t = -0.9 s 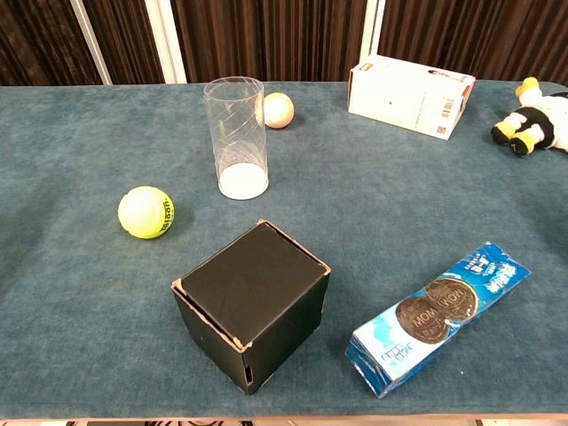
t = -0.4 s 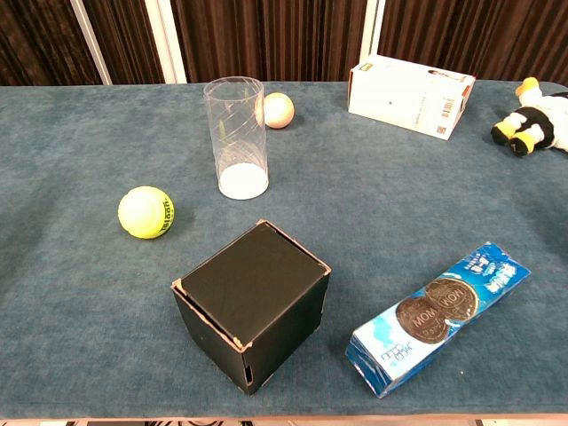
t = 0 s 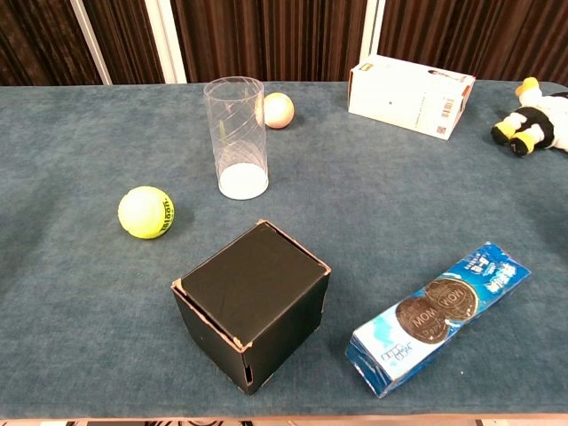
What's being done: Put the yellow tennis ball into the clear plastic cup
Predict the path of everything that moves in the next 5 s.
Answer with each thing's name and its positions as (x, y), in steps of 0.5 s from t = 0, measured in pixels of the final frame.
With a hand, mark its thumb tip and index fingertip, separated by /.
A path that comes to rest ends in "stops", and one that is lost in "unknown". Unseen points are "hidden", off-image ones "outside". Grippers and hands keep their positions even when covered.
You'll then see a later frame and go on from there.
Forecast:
yellow tennis ball: (146, 212) (146, 212) (146, 212) (146, 212) (146, 212) (147, 209) (144, 203) (126, 90) (203, 37) (235, 42) (237, 125)
five-fingered robot hand: outside outside (79, 209)/(120, 128) (123, 217)/(160, 138) (145, 230)/(177, 169) (152, 231)/(176, 188) (150, 225)/(169, 190) (136, 116)/(155, 71) (213, 60)/(229, 14) (247, 67)/(262, 23) (238, 98)/(263, 35)

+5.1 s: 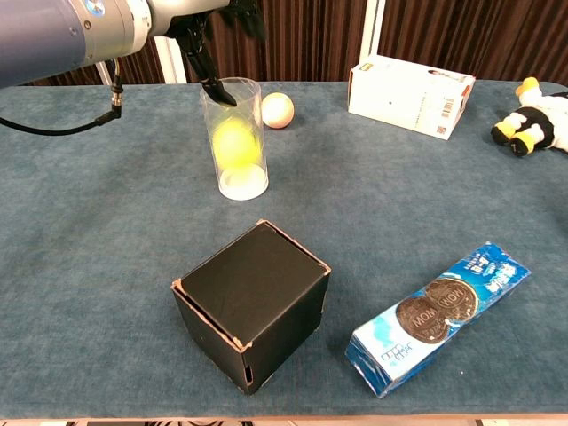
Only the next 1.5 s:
yellow tennis ball: (236, 145) (242, 165) stops
five-fingered robot hand: (235, 105)/(262, 37) (194, 75)/(212, 0) (52, 67)/(58, 0) outside

